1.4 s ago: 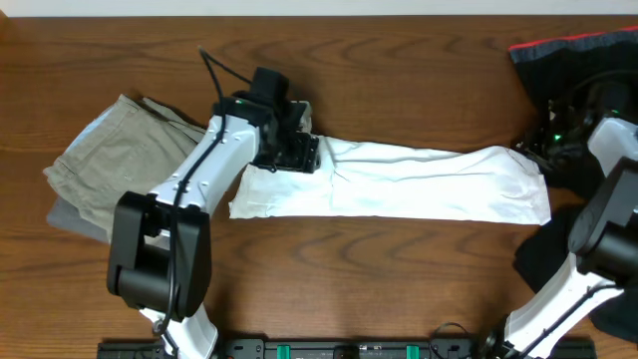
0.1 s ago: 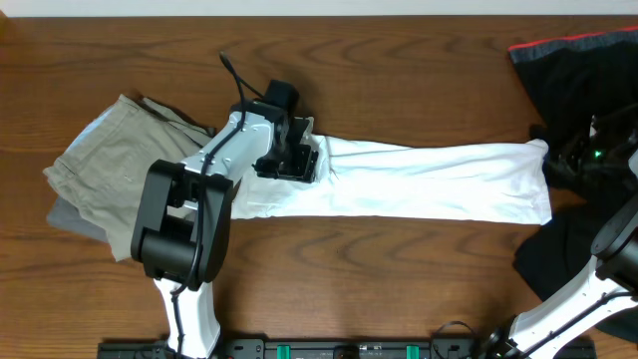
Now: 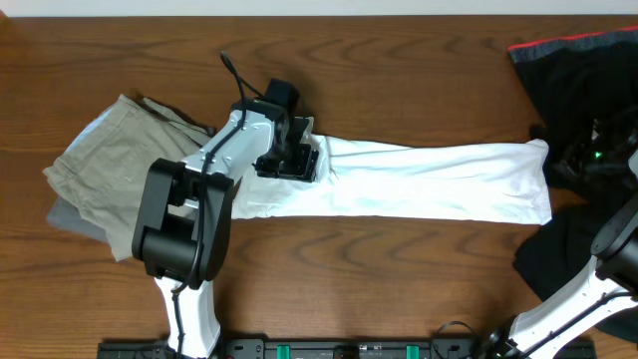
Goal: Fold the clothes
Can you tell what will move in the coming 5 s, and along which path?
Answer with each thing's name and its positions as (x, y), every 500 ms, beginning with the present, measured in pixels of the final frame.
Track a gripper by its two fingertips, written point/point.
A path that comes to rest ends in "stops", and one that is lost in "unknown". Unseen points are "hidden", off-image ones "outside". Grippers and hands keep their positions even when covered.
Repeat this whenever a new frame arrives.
white garment: (387, 179) (387, 179) (387, 179) (387, 179) (387, 180) (390, 181) (403, 175) (370, 174) (358, 176) stops
robot's left gripper: (284, 174)/(314, 178) (270, 149)/(309, 152) (267, 144)/(308, 148) (266, 144)/(309, 148) (267, 141)/(310, 145) (267, 141)/(310, 145) (237, 125)/(284, 127) (220, 120)/(270, 121) stops
robot's right gripper: (558, 164)/(560, 166) (599, 176)/(607, 185) (572, 150)/(589, 167) (542, 173)/(561, 185) (526, 176)/(535, 181) (531, 180)/(531, 180) (551, 148)/(551, 148) (433, 143)/(433, 143) (392, 162)/(398, 161) (400, 157)/(404, 156) (403, 192)/(403, 192)

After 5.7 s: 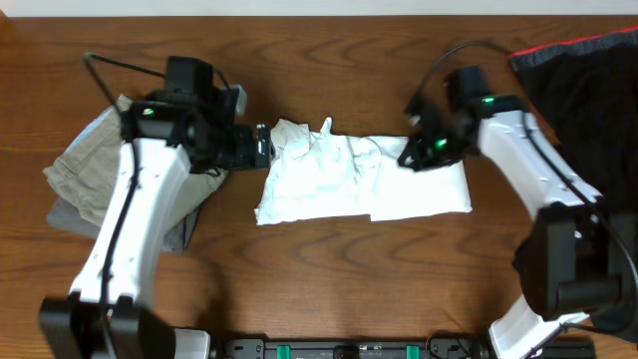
white garment: (359, 176) (359, 176) (359, 176) (359, 176) (360, 175) (365, 173) (367, 171) (343, 171) (295, 172) (299, 175) (301, 175)
robot's left gripper: (227, 157)/(274, 155) (237, 174)/(280, 169) (242, 168)/(284, 165) (256, 176)/(295, 173) (286, 175)/(309, 171) (296, 169)/(311, 165) (299, 163)/(307, 158) (296, 174)/(297, 173) (245, 134)/(246, 134) (292, 153)/(293, 153) (311, 158)/(338, 159)
robot's right gripper: (398, 163)/(398, 163) (363, 161)/(363, 161) (376, 129)/(376, 129) (441, 121)/(442, 121) (448, 125)/(449, 125) (448, 126)/(449, 126) (448, 131)/(449, 131) stops

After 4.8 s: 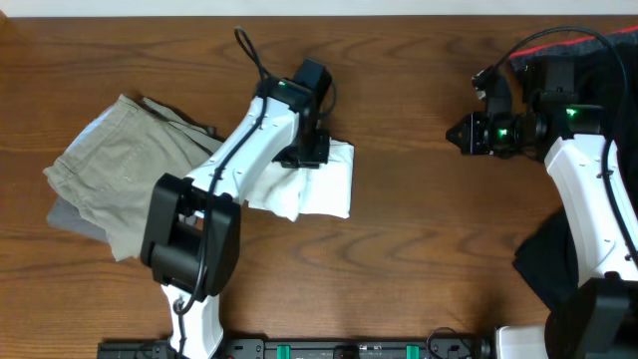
robot's left gripper: (303, 163)/(315, 164) (305, 147)/(339, 146) (246, 126)/(286, 117) (244, 129)/(285, 122) (241, 135)/(282, 128) (235, 135)/(277, 128) (232, 137)/(279, 130) (232, 137)/(279, 131) (237, 143)/(283, 143) (250, 162)/(291, 164) (267, 167)/(301, 169)
robot's right gripper: (447, 135)/(449, 135) (438, 139)/(442, 138) (336, 144)/(338, 143) (350, 154)/(351, 153) (343, 147)/(346, 146) (328, 197)/(330, 196) (375, 169)/(377, 168) (342, 170)/(343, 169) (378, 156)/(382, 155) (336, 148)/(339, 146) (360, 161)/(364, 160)

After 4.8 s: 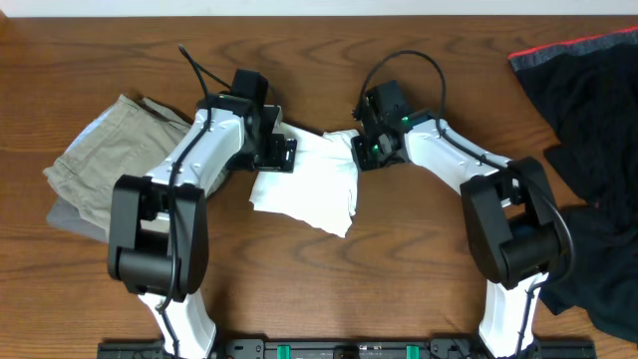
white garment: (308, 178) (318, 184) (277, 157) (171, 151) (134, 162) (124, 168) stops
robot's left gripper: (254, 163)/(293, 166) (300, 172)/(302, 172) (256, 149)/(258, 149) (143, 146)/(145, 145) (73, 192)/(109, 162) outside/(45, 119) (145, 180)/(212, 202) (142, 190)/(211, 214) stops
robot's right gripper: (357, 160)/(360, 160) (361, 163)/(365, 162) (363, 149)/(369, 147) (364, 142)/(371, 140) (364, 144)/(372, 141) (379, 113)/(396, 108) (406, 113)/(463, 85) (435, 164)/(496, 131) (435, 170)/(497, 134) (420, 211)/(472, 178) (419, 233)/(470, 202)

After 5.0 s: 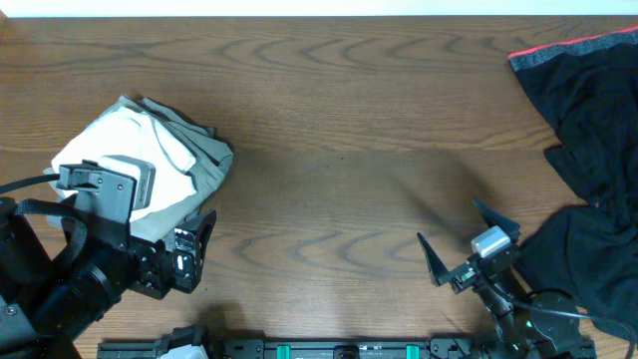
robot's left gripper: (142, 190)/(211, 214) (142, 190)/(211, 214) (142, 190)/(211, 214) (142, 190)/(211, 214) (142, 190)/(211, 214) (142, 190)/(211, 214) (142, 190)/(211, 214) (142, 190)/(211, 214) (142, 192)/(212, 215) (177, 191)/(235, 218) (201, 206)/(252, 230)
robot's right gripper: (419, 233)/(470, 202) (408, 228)/(454, 200) (404, 231)/(448, 203) (398, 247)/(437, 221) (400, 236)/(442, 209) (407, 229)/(453, 201) stops

